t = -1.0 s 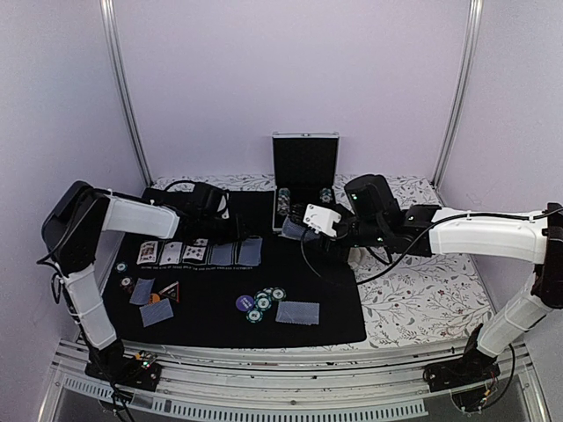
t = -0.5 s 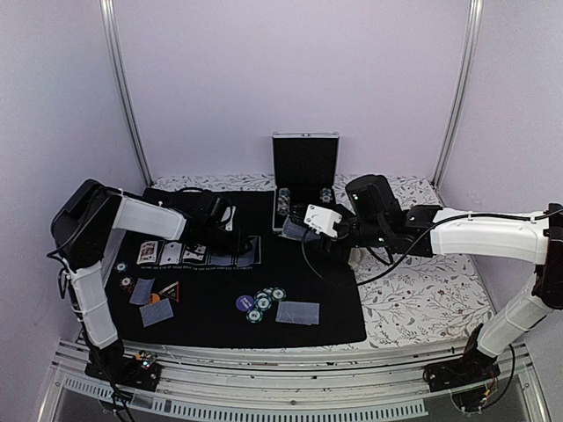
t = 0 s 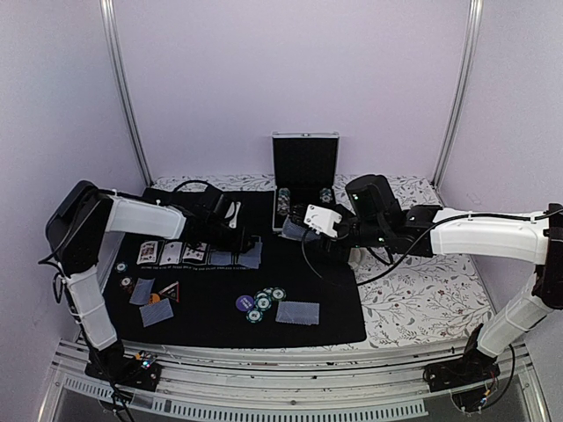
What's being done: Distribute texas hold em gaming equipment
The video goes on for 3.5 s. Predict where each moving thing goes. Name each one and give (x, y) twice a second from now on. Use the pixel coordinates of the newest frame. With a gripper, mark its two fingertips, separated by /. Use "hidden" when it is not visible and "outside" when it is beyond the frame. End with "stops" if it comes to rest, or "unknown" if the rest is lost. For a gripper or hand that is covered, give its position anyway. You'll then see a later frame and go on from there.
blue-backed deck of cards: (299, 229) (305, 243) (321, 259) (335, 278) (339, 285) stops
left gripper: (251, 248)/(254, 243) (242, 224)/(246, 212) (246, 263)/(255, 251) (226, 247)/(234, 231) (202, 233)/(208, 218) (164, 209)/(169, 191) (132, 235)/(126, 216) (134, 238)/(127, 222)
right gripper: (293, 220)/(298, 236) (297, 229)/(305, 249) (314, 245)/(321, 265) (328, 268)/(335, 289) (328, 289)/(347, 306) (333, 192)/(333, 244) (426, 199)/(427, 225) (431, 226)/(430, 248)

